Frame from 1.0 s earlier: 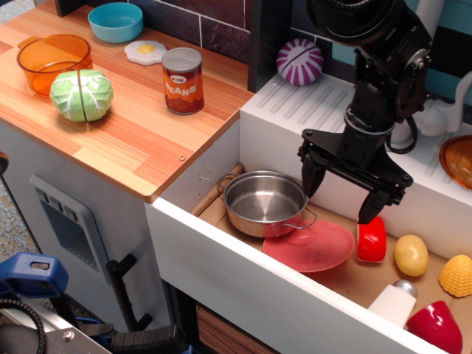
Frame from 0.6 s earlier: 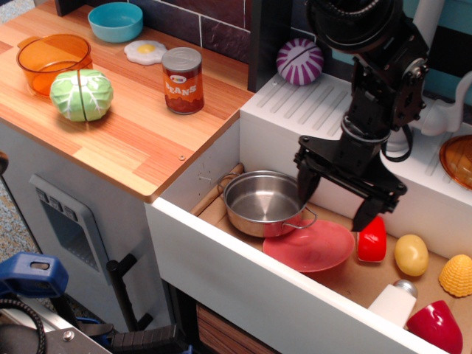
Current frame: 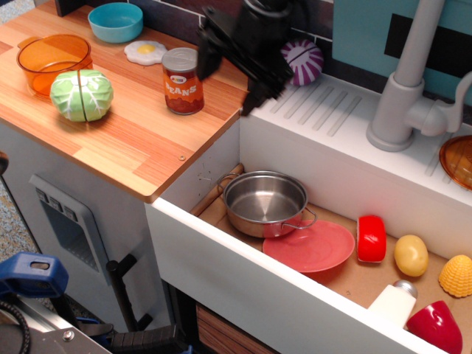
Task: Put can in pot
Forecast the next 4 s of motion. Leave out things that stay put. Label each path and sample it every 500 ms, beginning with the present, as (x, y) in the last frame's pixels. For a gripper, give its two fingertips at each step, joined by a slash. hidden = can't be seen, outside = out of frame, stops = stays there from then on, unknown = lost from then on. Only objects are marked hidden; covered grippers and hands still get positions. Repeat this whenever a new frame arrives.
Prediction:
orange beans can: (183, 81) (183, 81) (183, 81) (182, 81) (178, 78) (208, 95) (260, 125) (298, 152) (282, 169)
black robot gripper: (201, 79)/(244, 115) (158, 44)/(196, 77) (159, 49)/(191, 77) (163, 54)/(193, 81) (161, 60)/(191, 85) (189, 80)/(224, 104) (238, 111)/(280, 132) (274, 139)/(322, 159) (258, 157)/(306, 178)

